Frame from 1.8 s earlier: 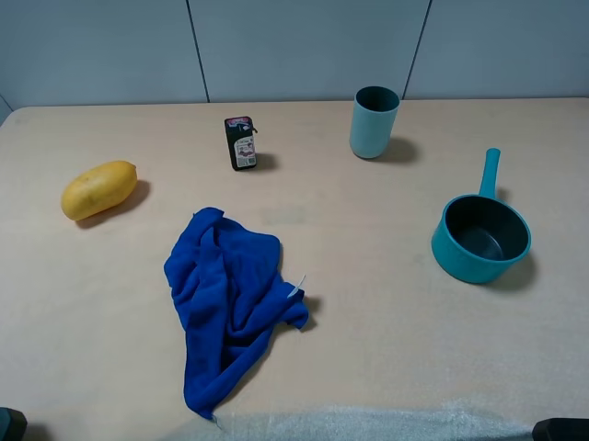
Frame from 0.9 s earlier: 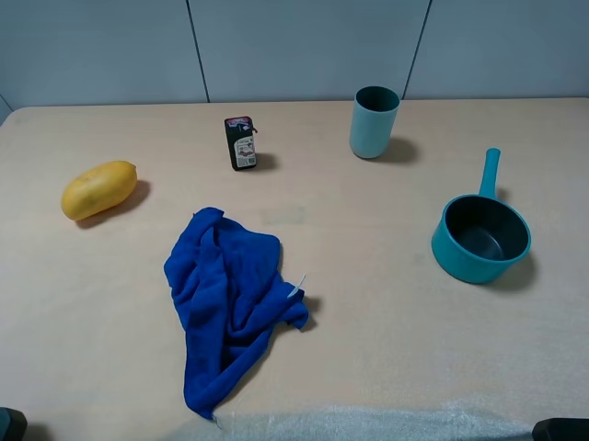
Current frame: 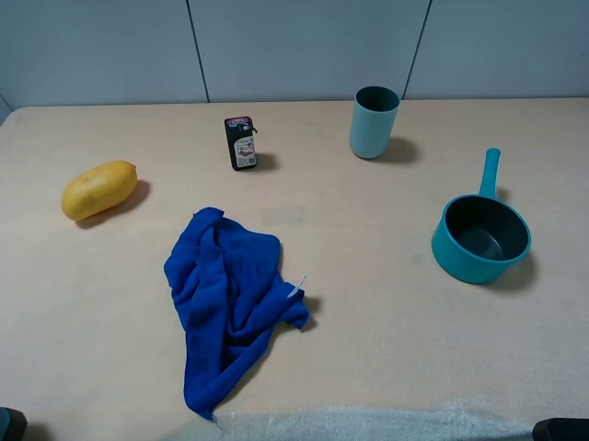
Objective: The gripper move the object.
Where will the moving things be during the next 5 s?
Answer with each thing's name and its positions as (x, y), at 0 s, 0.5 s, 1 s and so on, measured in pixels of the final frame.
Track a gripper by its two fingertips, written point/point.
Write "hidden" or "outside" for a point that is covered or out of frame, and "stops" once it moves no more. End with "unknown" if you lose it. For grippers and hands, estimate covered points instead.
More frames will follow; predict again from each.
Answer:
black robot gripper: outside outside outside (0, 133)/(10, 148) (0, 119)/(59, 134) (56, 110)/(124, 124) (122, 101)/(189, 116) (164, 104)/(224, 119) (189, 116)/(248, 129) (202, 128)/(259, 140) (215, 140)/(269, 151)

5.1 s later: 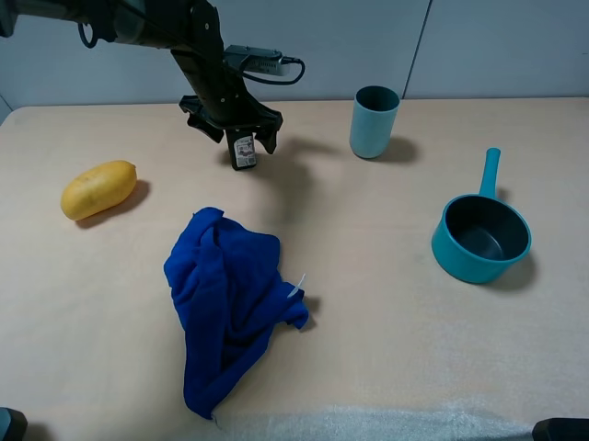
small black carton with white label: (241, 143) (242, 143) (243, 142) (244, 124) (233, 89) (225, 54) (268, 72) (327, 105) (373, 158) (414, 222) (441, 256)
black robot gripper: (218, 142)/(271, 153) (223, 143)/(268, 153) (228, 145)/(265, 152) (232, 129)/(264, 135) (220, 93)/(256, 100) (210, 58)/(251, 64) (252, 78)/(295, 90) (309, 111)/(356, 129) (355, 164)/(396, 186) (400, 228)/(434, 250) (428, 263)/(462, 285)

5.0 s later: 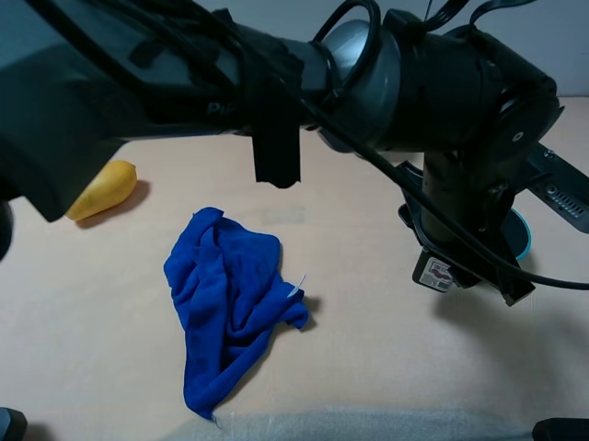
small black carton with white label: (443, 258) (447, 269) (449, 277) stops
black robot gripper: (430, 266)/(464, 288) (435, 277)/(467, 299) (437, 289)/(468, 311) (435, 289)/(467, 311) (425, 276)/(477, 322) (424, 275)/(478, 322) (436, 254)/(497, 308) (444, 215)/(517, 275) (411, 158)/(492, 218) (351, 98)/(431, 155) (261, 62)/(345, 118)

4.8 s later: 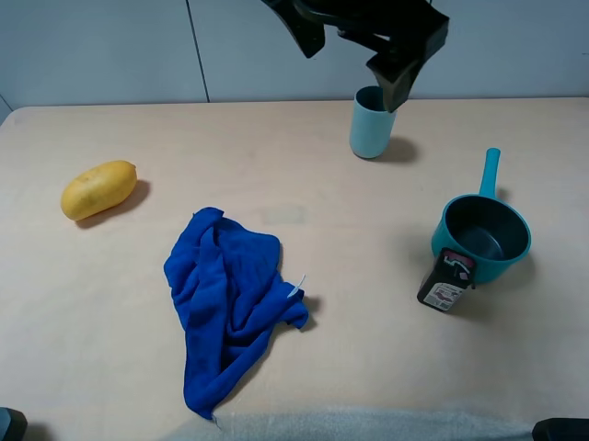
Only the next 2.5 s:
black robot gripper: (309, 58)/(390, 112) (157, 71)/(250, 129) (42, 99)/(122, 154) (0, 124)/(56, 174) outside outside

